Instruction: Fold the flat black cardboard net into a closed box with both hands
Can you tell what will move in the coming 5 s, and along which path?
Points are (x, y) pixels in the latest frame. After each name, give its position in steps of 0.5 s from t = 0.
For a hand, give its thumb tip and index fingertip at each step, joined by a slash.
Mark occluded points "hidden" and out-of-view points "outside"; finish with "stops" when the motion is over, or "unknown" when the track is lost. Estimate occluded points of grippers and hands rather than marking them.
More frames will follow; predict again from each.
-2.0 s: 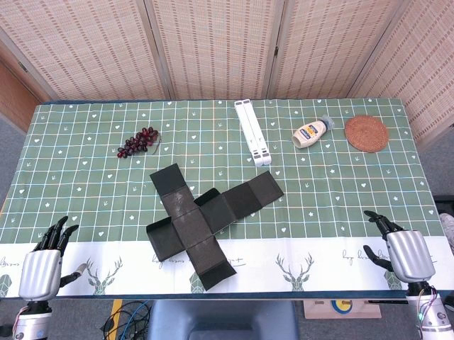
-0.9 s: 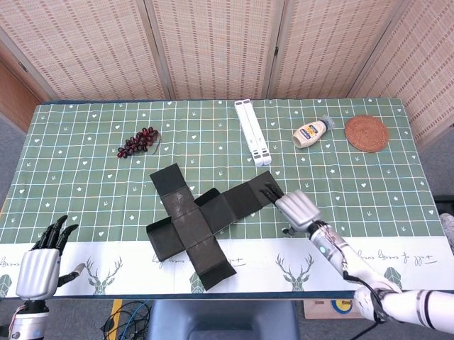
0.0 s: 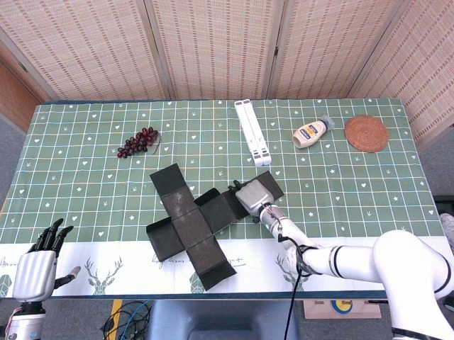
black cardboard box net: (204, 220) (204, 220) (201, 218) (201, 216) (201, 215) (201, 215) (201, 211) (199, 209) (194, 210) (192, 210) (191, 210)
left hand: (79, 268)/(73, 227) (76, 268)/(69, 227) (74, 266)/(66, 225) (89, 246)/(88, 207) (129, 235)/(132, 191) (149, 234)/(153, 190) (168, 235)/(166, 186) (177, 237)/(171, 186) (174, 238)/(170, 191) (177, 240)/(172, 194) (179, 244)/(175, 199)
right hand: (253, 221)/(229, 187) (246, 219)/(222, 188) (243, 216)/(221, 186) (242, 214)/(220, 182) (243, 215)/(221, 183) (240, 215)/(218, 183) (228, 213)/(206, 183) (214, 215)/(191, 186) (206, 219)/(182, 195) (203, 221)/(179, 197) (200, 220)/(177, 197)

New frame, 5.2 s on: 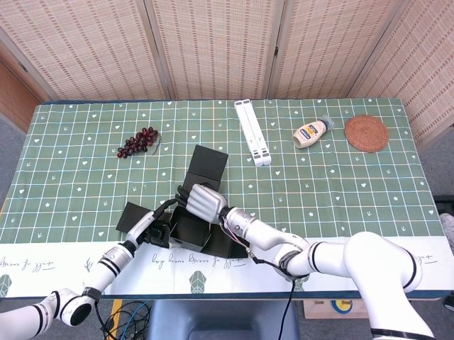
black cardboard box net: (190, 210) (189, 209) (187, 209) (188, 210) (186, 206) (178, 192) (165, 175) (160, 170) (159, 172) (157, 177) (155, 187)
left hand: (180, 245)/(177, 200) (181, 246)/(175, 206) (182, 246)/(174, 208) (181, 245)/(175, 208) (177, 242)/(171, 205) (164, 230)/(157, 193) (151, 214)/(141, 180) (146, 210)/(136, 176) (147, 214)/(137, 179) (148, 222)/(137, 185) (152, 230)/(140, 193)
right hand: (199, 220)/(176, 197) (197, 220)/(174, 197) (196, 221)/(171, 198) (199, 222)/(172, 197) (215, 228)/(185, 201) (244, 221)/(217, 189) (243, 224)/(225, 184) (229, 225)/(215, 180) (213, 222)/(198, 176) (204, 222)/(183, 181) (202, 220)/(178, 183)

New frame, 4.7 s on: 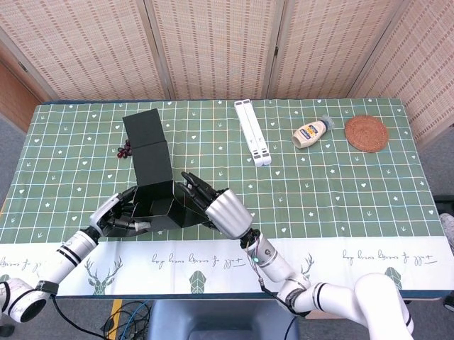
black cardboard box net: (156, 181) (154, 191) (160, 193) (167, 198) (176, 207) (179, 208) (181, 209) stops
left hand: (150, 225)/(138, 188) (153, 233)/(140, 197) (159, 237)/(148, 200) (166, 241)/(157, 205) (174, 248)/(168, 210) (176, 250)/(170, 211) (177, 252)/(172, 211) (179, 252)/(174, 210) stops
right hand: (201, 222)/(178, 184) (202, 219)/(177, 183) (199, 220)/(174, 188) (196, 227)/(171, 199) (195, 240)/(170, 215) (195, 245)/(173, 225) (195, 248)/(176, 231) (196, 249)/(177, 232) (196, 249)/(178, 233) (195, 249)/(177, 234) (195, 249)/(181, 237)

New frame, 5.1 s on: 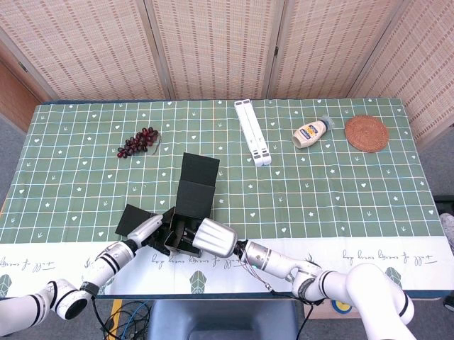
black cardboard box net: (184, 208) (185, 208) (189, 205) (189, 203) (189, 203) (185, 201) (172, 200) (170, 199) (169, 199) (168, 199) (167, 196)
left hand: (179, 253)/(176, 208) (179, 253)/(177, 208) (179, 251)/(179, 205) (175, 247)/(179, 201) (159, 239)/(160, 190) (147, 241)/(144, 190) (142, 242)/(137, 192) (141, 243)/(136, 192) (142, 245)/(137, 194) (138, 246)/(133, 194) (135, 245)/(128, 194)
right hand: (195, 249)/(182, 238) (196, 251)/(189, 240) (199, 249)/(190, 237) (209, 239)/(182, 221) (240, 236)/(214, 215) (229, 227)/(206, 207) (214, 213)/(191, 190) (218, 219)/(202, 188) (211, 239)/(206, 193) (197, 241)/(199, 196) (187, 237)/(194, 197)

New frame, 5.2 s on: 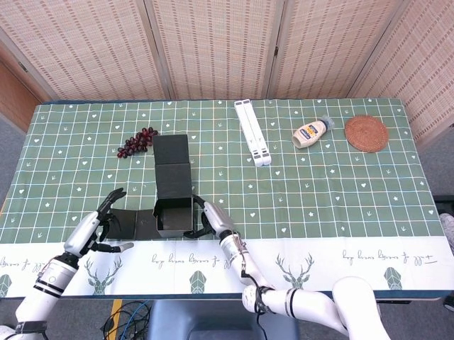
black cardboard box net: (166, 194) (185, 179) (202, 170) (197, 178) (192, 183) (190, 184) (190, 184) (193, 186) (194, 190) (192, 194) (191, 198)
left hand: (133, 244)/(126, 193) (123, 231)/(109, 181) (127, 220)/(104, 172) (143, 222)/(118, 171) (145, 227)/(123, 171) (155, 225)/(143, 181) (164, 224)/(163, 190) (172, 228)/(177, 197) (177, 232)/(186, 206) (179, 237)/(190, 213) (180, 240)/(191, 218)
right hand: (184, 234)/(192, 196) (198, 223)/(214, 185) (212, 218)/(234, 179) (208, 226)/(229, 186) (200, 234)/(218, 193) (196, 236)/(212, 196) (196, 236)/(210, 197) (201, 235)/(213, 197) (205, 238)/(213, 199) (206, 241)/(212, 202) (207, 244)/(212, 205)

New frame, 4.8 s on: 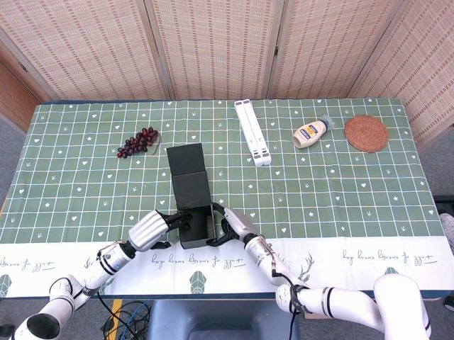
black cardboard box net: (192, 196) (190, 200) (187, 202) (188, 202) (190, 201) (190, 198) (196, 190) (182, 185) (181, 189) (190, 197) (192, 198)
left hand: (179, 239)/(192, 216) (181, 242)/(191, 221) (182, 245)/(191, 226) (183, 246)/(192, 227) (184, 246)/(194, 226) (181, 246)/(194, 224) (176, 242)/(193, 211) (168, 236)/(176, 194) (159, 232)/(158, 184) (159, 235)/(155, 184) (157, 237)/(152, 186)
right hand: (207, 243)/(212, 204) (207, 246)/(211, 206) (207, 247)/(210, 208) (208, 247)/(211, 208) (208, 247)/(212, 207) (206, 245)/(211, 206) (208, 238)/(216, 199) (196, 232)/(202, 192) (198, 237)/(203, 197) (209, 248)/(210, 202) (214, 248)/(214, 199)

